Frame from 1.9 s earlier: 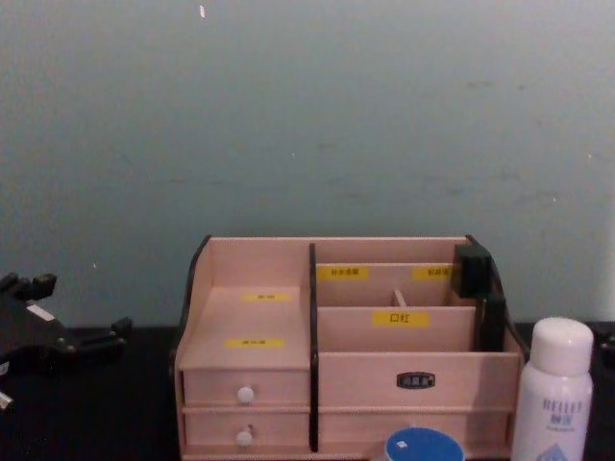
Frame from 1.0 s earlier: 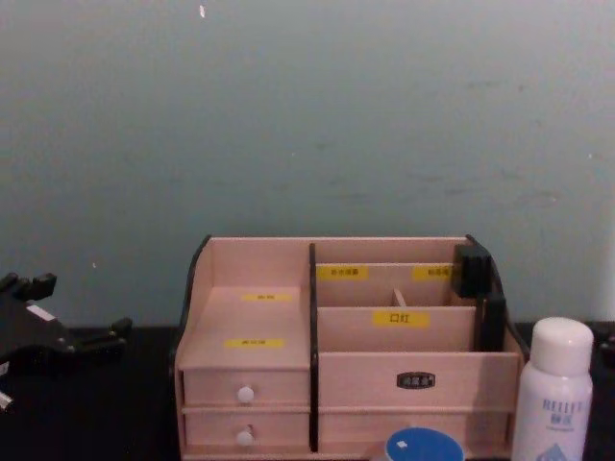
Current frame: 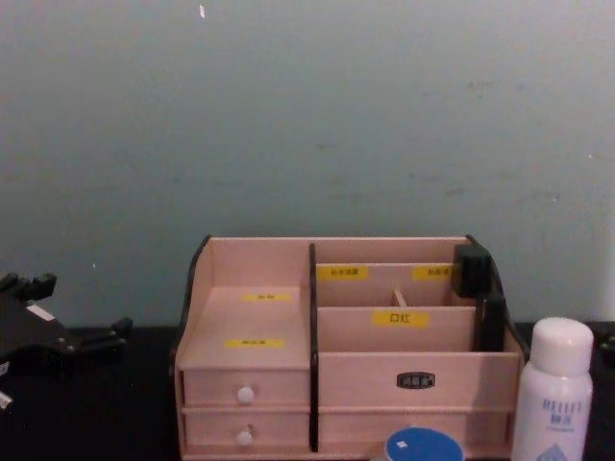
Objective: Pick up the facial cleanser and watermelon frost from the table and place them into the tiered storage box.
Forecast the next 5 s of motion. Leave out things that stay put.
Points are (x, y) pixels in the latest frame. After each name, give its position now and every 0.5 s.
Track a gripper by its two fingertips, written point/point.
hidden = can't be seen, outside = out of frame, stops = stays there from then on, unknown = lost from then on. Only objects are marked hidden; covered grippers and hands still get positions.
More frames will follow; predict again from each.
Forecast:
robot's right gripper: (600, 331)/outside (609, 332)/outside outside outside outside outside/(604, 410) (530, 447)/(577, 392) (517, 442)/(565, 389) (518, 444)/(565, 391) (525, 433)/(556, 399) (526, 431)/(555, 400)

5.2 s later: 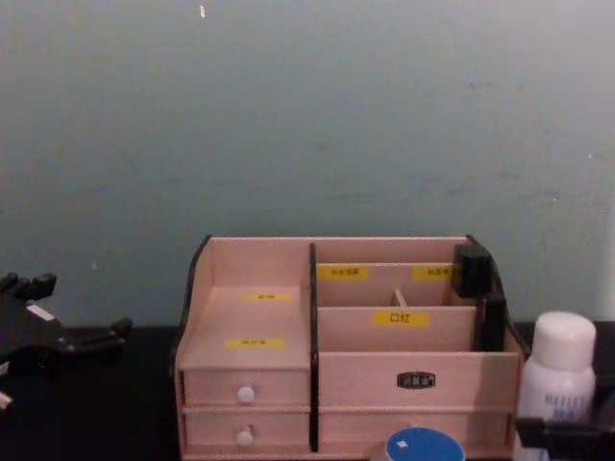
white spray bottle: (554, 423) (558, 336) (511, 237) (450, 200) (408, 203) (381, 214) (373, 222) (371, 230) (368, 238) (364, 253) (363, 267)
robot's right gripper: (527, 427)/(555, 396) (529, 338)/(558, 313) (486, 233)/(517, 213) (421, 200)/(452, 183) (370, 214)/(400, 199) (353, 220)/(384, 205) (350, 221)/(380, 206) (349, 224)/(379, 210) (345, 239)/(374, 224) (342, 258)/(371, 242) (339, 272)/(369, 254)

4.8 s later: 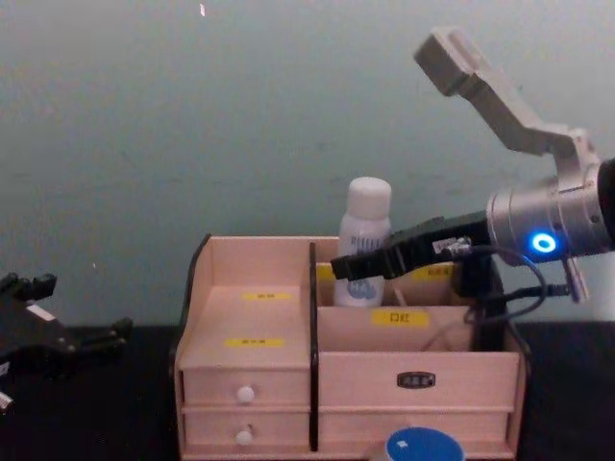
white spray bottle: (363, 263) (363, 272) (358, 275) (354, 279) stops
robot's right gripper: (340, 268)/(369, 250) (341, 277)/(370, 258) (342, 280)/(371, 261) (333, 285)/(381, 255) (333, 284)/(381, 252) (359, 270)/(409, 239) (429, 337)/(472, 290) (450, 427)/(487, 363) outside/(469, 401) outside/(457, 411) outside/(441, 415)

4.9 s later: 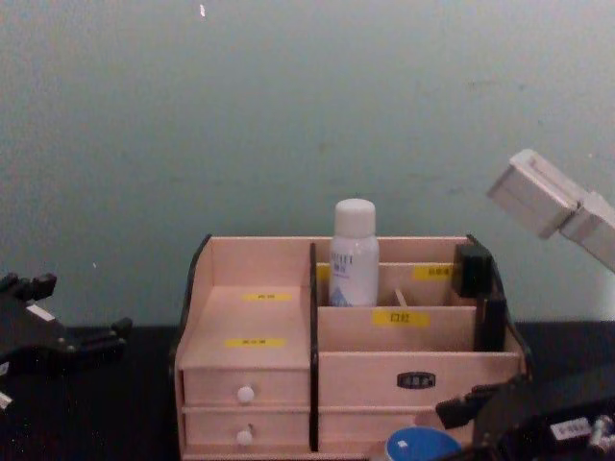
clear jar with blue lid: (422, 459) (422, 459) (422, 459) (422, 459) (422, 459) (424, 450) (412, 378) (372, 320) (318, 295) (265, 270) (260, 283)
robot's right gripper: outside/(443, 414) outside/(436, 417) outside/(432, 422) outside/(433, 423) outside/(427, 430) outside/(427, 421) (398, 364)/(428, 329) (342, 270)/(376, 243) (275, 235)/(311, 214) (231, 245)/(269, 225) (236, 273)/(273, 251)

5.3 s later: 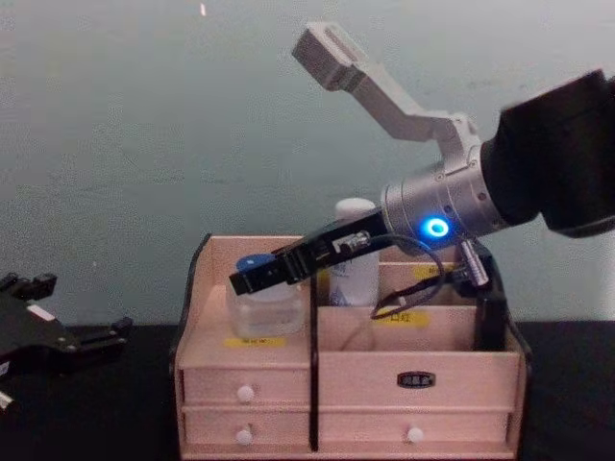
robot's right gripper: (239, 284)/(276, 260) (240, 287)/(276, 263) (234, 292)/(284, 259) (230, 274)/(282, 243) (242, 199)/(298, 174) (353, 176)/(409, 151) (480, 226)/(545, 201) (538, 266)/(611, 241) (561, 301)/outside (548, 339)/outside (548, 340)/outside

